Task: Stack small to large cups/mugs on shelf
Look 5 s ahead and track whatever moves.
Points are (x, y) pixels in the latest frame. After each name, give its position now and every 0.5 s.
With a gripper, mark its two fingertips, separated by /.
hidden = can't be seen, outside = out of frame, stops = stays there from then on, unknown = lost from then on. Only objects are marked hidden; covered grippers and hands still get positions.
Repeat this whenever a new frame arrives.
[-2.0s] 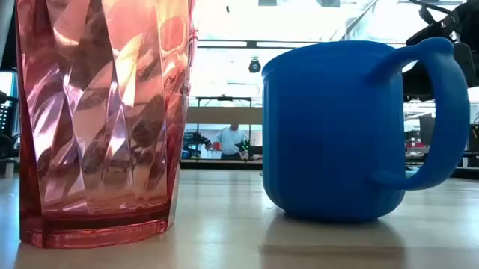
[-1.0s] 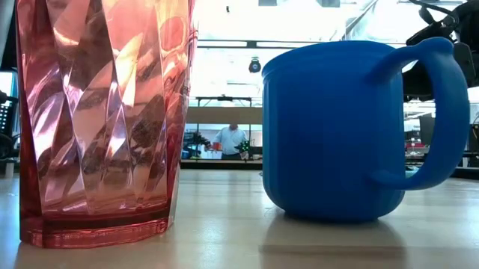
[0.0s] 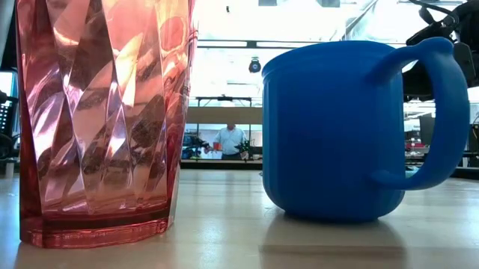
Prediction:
robot's left gripper: (123, 63)/(117, 58) (123, 63)/(117, 58) (108, 17)/(97, 2) (113, 11)/outside outside outside outside outside outside outside (163, 0)/outside
robot's right gripper: (370, 89)/(364, 92) (370, 90)/(364, 92) (368, 91)/(362, 91) (365, 30)/(361, 45) (364, 35)/(360, 50) (365, 42)/(361, 57) (364, 48)/(361, 63) (369, 43)/(364, 59) outside/(364, 2) outside/(342, 3) outside/(345, 4)

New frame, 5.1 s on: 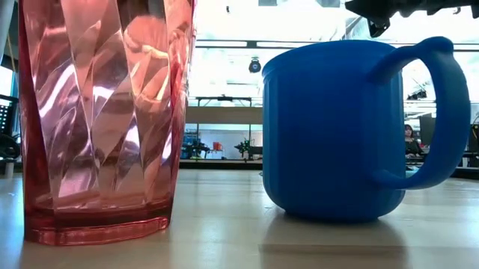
pink faceted tumbler: (104, 114) (122, 86) (140, 58) (175, 35) (174, 42) (171, 61) (167, 66) (158, 69) (156, 70) (155, 72) (160, 75)
robot's left gripper: (161, 9)/outside (147, 34)/(147, 32) (160, 20)/(160, 20) (175, 6)/(175, 6) (165, 31)/(165, 31) (163, 51)/(163, 51) (163, 54)/(163, 54) (150, 58)/(150, 58) (150, 58)/(150, 58) (148, 60)/(148, 60) (154, 65)/(154, 65)
robot's right gripper: outside/(345, 5) outside/(345, 5) outside/(345, 7) (347, 13)/(341, 26) (325, 15)/(321, 29) (315, 27)/(310, 41) (315, 24)/(310, 39) (314, 23)/(310, 38) (316, 19)/(311, 35) (319, 14)/(313, 31) (318, 15)/(313, 31)

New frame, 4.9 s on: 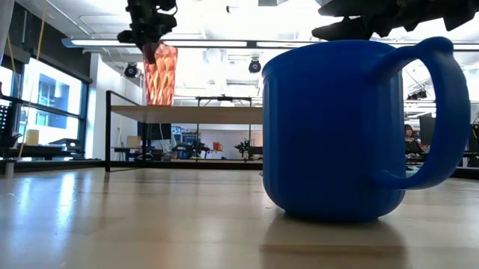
robot's left gripper: (154, 63)/(154, 63) (155, 67)/(155, 67) (154, 67)/(159, 66) (153, 60)/(162, 57) (141, 9)/outside outside (34, 7)/outside (69, 9)/outside outside outside outside
robot's right gripper: (318, 15)/(313, 31) (318, 15)/(313, 31) (319, 17)/(313, 33) (319, 17)/(313, 33) (319, 17)/(313, 32) (314, 10)/(308, 25) outside outside outside outside outside/(305, 0)

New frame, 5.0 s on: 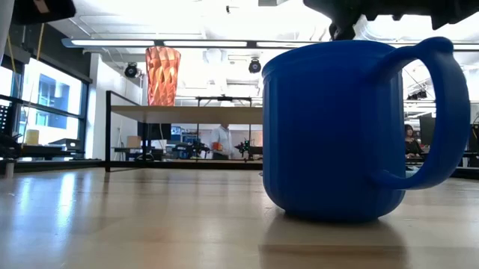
dark grey cup: (5, 28) (5, 28) (5, 28) (6, 32) (39, 44) (94, 62) (145, 73) (181, 55) (217, 37) (213, 52) (212, 63)
robot's left gripper: outside outside outside outside outside (24, 29)/(24, 28) (172, 43)/(172, 43) (207, 28)/(207, 28) (206, 23)/(206, 23) (205, 33)/(205, 33) (206, 48)/(206, 48)
robot's right gripper: outside/(305, 0) outside/(309, 7) (321, 0)/(312, 17) (322, 3)/(313, 20) (322, 3)/(313, 20) (322, 3)/(313, 20) (324, 10)/(316, 28) (325, 23)/(318, 39) (320, 33)/(316, 49) (318, 36)/(314, 51) (318, 37)/(314, 51)

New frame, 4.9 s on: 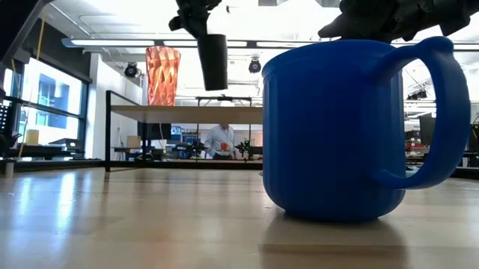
dark grey cup: (213, 61) (207, 68) (207, 70) (207, 77) (206, 81) stops
robot's left gripper: (206, 48)/(206, 48) (202, 52)/(202, 52) (201, 55)/(201, 55) (200, 59)/(200, 59) (202, 69)/(202, 69) (199, 70)/(199, 70) (200, 70)/(200, 70) (199, 70)/(201, 69) (197, 71)/(202, 69) stops

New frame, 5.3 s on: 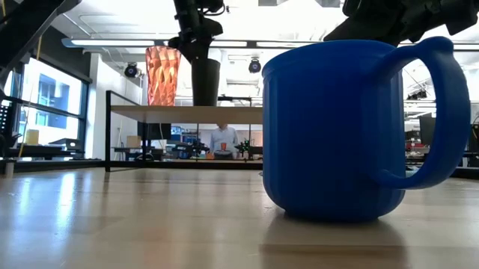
blue mug: (350, 129) (350, 129) (350, 129) (350, 129) (350, 129) (350, 129) (349, 129) (345, 130) (341, 130) (336, 132) (333, 133)
robot's left gripper: (197, 71)/(204, 70) (196, 62)/(205, 59) (186, 0)/outside outside outside outside outside outside outside stops
robot's right gripper: (324, 43)/(320, 57) (324, 43)/(320, 57) (324, 43)/(320, 57) outside/(370, 26) outside outside outside outside/(390, 42) (383, 32)/(399, 58) (378, 14)/(400, 48) (378, 14)/(408, 51)

